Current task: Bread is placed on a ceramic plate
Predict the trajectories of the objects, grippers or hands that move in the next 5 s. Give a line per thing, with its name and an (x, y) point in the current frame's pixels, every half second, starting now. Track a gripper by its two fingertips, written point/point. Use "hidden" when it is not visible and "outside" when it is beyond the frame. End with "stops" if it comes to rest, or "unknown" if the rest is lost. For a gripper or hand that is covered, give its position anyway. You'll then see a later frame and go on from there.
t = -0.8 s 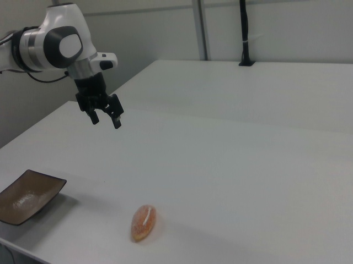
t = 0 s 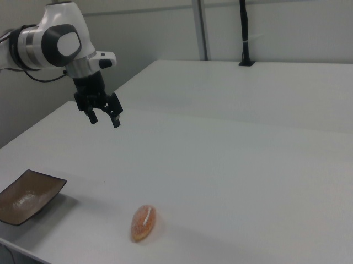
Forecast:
bread roll: (143, 223) (143, 223) (143, 223) (143, 223) (145, 217) (147, 208) (128, 194) (85, 175) (54, 180) (28, 195) (30, 198)
gripper: (117, 126)/(96, 123) (133, 148)/(109, 145) (155, 182)/(129, 180) (162, 206)/(137, 202) (160, 219)/(135, 216) (154, 218)/(144, 217) (142, 184)/(134, 183) (93, 167)/(86, 166) (49, 172)/(41, 172) (34, 184)/(16, 184) (34, 181)/(13, 181)

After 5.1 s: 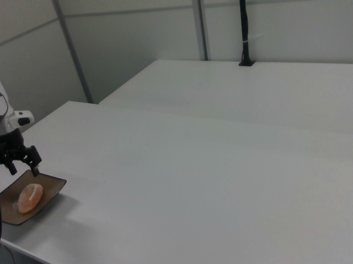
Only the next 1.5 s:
gripper: (35, 176)/(15, 175) (75, 144)/(56, 140) (123, 136)/(103, 129) (134, 133)/(115, 126)

